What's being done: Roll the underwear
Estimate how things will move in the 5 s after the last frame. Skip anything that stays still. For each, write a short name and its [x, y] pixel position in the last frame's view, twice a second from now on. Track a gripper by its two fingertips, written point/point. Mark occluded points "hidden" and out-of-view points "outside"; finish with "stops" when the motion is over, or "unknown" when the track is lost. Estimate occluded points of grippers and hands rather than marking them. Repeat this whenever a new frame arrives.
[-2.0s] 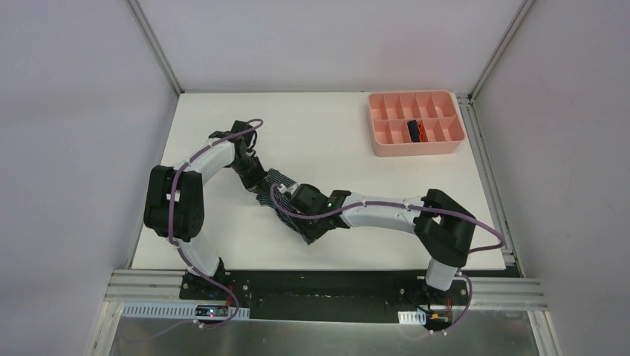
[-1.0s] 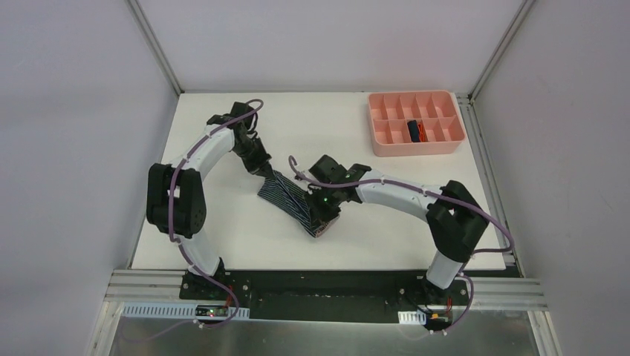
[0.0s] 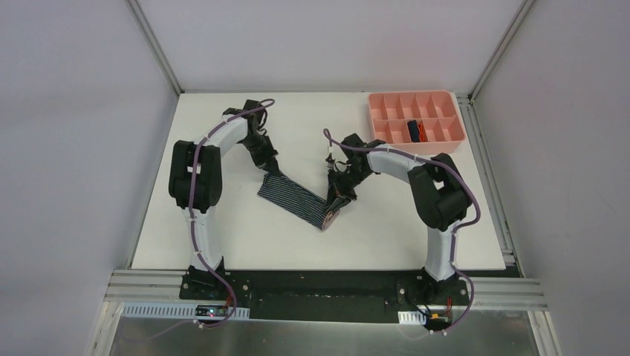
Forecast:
dark striped underwear: [299, 200] [300, 199] [300, 199] [300, 199] [300, 199] [310, 190] stops
robot's left gripper: [279, 174]/[280, 173] [280, 175]/[282, 174] [264, 163]/[282, 154] [281, 176]/[282, 176] [287, 186]/[287, 186] [311, 168]/[312, 167] [311, 157]/[313, 156] [265, 187]/[267, 185] [256, 191]/[258, 189] [253, 191]/[256, 189] [250, 193]/[253, 190]
robot's right gripper: [326, 213]/[326, 213] [331, 212]/[331, 212] [327, 202]/[339, 205] [327, 200]/[327, 200] [334, 210]/[334, 210] [327, 233]/[327, 233] [336, 201]/[336, 201] [343, 213]/[343, 213] [319, 226]/[327, 225] [319, 223]/[325, 210] [316, 230]/[318, 215]

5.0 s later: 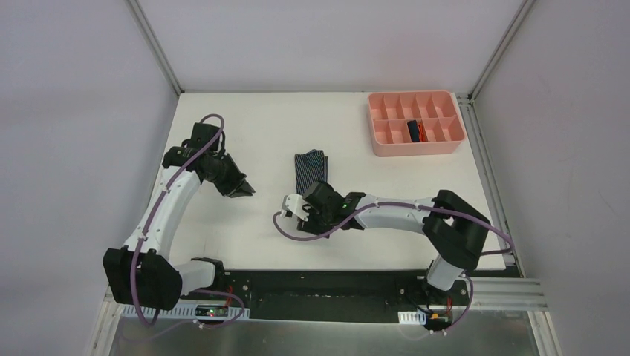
dark striped underwear: [312, 187] [310, 185] [310, 190] [311, 197] [312, 201] stops
robot's left gripper: [250, 193]/[253, 190] [250, 196]/[253, 194] [254, 212]/[263, 204] [274, 236]/[290, 222] [289, 230]/[301, 213] [297, 230]/[305, 218] [304, 224]/[305, 222] [306, 222]/[307, 220] [306, 222]/[307, 221] [302, 222]/[308, 214] [295, 219]/[297, 216]
robot's right gripper: [316, 230]/[318, 215] [310, 217]/[311, 216] [311, 228]/[311, 228] [312, 225]/[312, 225] [312, 228]/[312, 228] [310, 227]/[310, 227] [310, 230]/[322, 217] [309, 241]/[315, 218] [311, 228]/[312, 225] [312, 223]/[312, 222] [314, 228]/[315, 228]

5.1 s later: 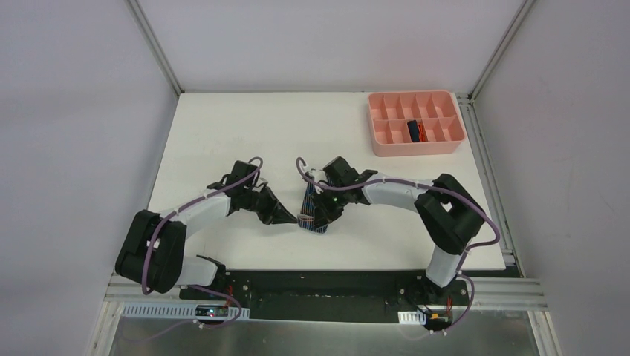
dark striped underwear: [317, 203] [318, 201] [319, 200] [321, 198] [322, 197] [322, 197] [323, 196] [319, 204] [317, 217] stops
robot's left gripper: [296, 219]/[297, 219] [305, 218]/[305, 217] [310, 215]/[311, 214] [314, 211]/[314, 211] [314, 211]/[315, 210] [314, 211]/[315, 210] [314, 211]/[315, 210] [299, 213]/[306, 204] [287, 234]/[299, 217] [292, 240]/[305, 223] [302, 228]/[303, 226]
robot's right gripper: [315, 227]/[315, 227] [318, 227]/[318, 227] [312, 226]/[322, 223] [322, 211]/[326, 207] [314, 224]/[323, 212] [316, 229]/[323, 217] [319, 218]/[320, 218] [313, 227]/[314, 227] [312, 236]/[312, 236] stops

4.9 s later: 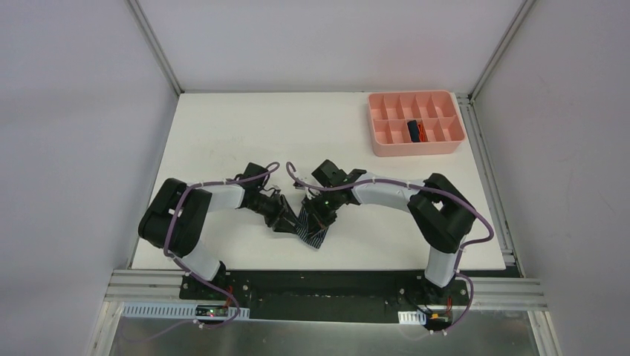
robot's left gripper: [300, 231]/[304, 225] [303, 226]/[304, 225] [303, 226]/[304, 225] [303, 226]/[304, 224] [289, 225]/[292, 219] [294, 230]/[295, 228] [299, 227]/[300, 226] [304, 220]/[305, 219] [305, 218]/[306, 218] [305, 218]/[306, 217] [305, 213]/[307, 211]
robot's right gripper: [309, 237]/[309, 237] [310, 231]/[319, 224] [308, 242]/[318, 226] [314, 235]/[314, 235] [310, 236]/[311, 236] [309, 234]/[309, 234] [307, 236]/[309, 236] [311, 225]/[323, 220] [309, 229]/[321, 221] [312, 231]/[312, 230] [313, 233]/[314, 233]

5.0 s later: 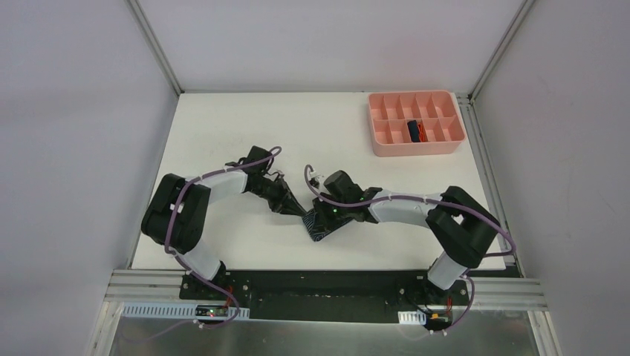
robot's left gripper: [305, 214]/[307, 212] [306, 223]/[308, 220] [311, 224]/[312, 223] [311, 226]/[312, 225] [314, 225]/[314, 224] [317, 222]/[317, 221] [317, 221]/[318, 221] [317, 221]/[318, 220] [301, 221]/[313, 207] [298, 238]/[314, 223] [309, 228]/[310, 227]
robot's right gripper: [313, 232]/[314, 232] [310, 237]/[311, 237] [312, 237]/[312, 237] [318, 230]/[329, 227] [311, 231]/[333, 213] [312, 225]/[333, 213] [310, 238]/[327, 227] [319, 233]/[324, 231] [319, 235]/[323, 233] [318, 237]/[321, 236] [317, 237]/[327, 235]

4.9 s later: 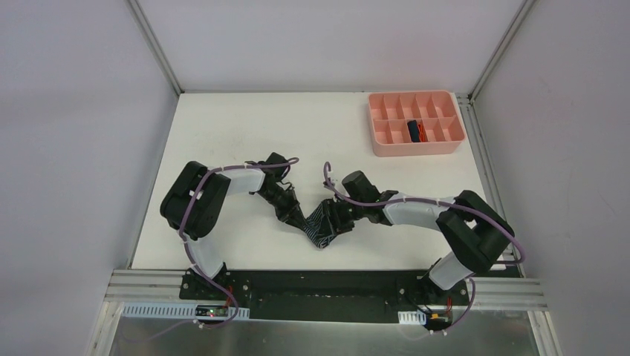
robot's left gripper: [309, 228]/[310, 227] [309, 228]/[310, 227] [309, 227]/[311, 226] [308, 224]/[315, 217] [303, 229]/[317, 215] [303, 233]/[315, 223] [308, 231]/[318, 222] [311, 230]/[321, 223] [314, 229]/[324, 222] [314, 229]/[325, 220] [312, 228]/[329, 213]
robot's right gripper: [317, 238]/[324, 236] [308, 232]/[321, 217] [314, 238]/[318, 230] [321, 226]/[321, 225] [318, 231]/[319, 231] [320, 229]/[321, 230] [321, 228]/[322, 229] [321, 216]/[332, 216] [317, 232]/[332, 220] [326, 230]/[327, 229] [330, 231]/[331, 231]

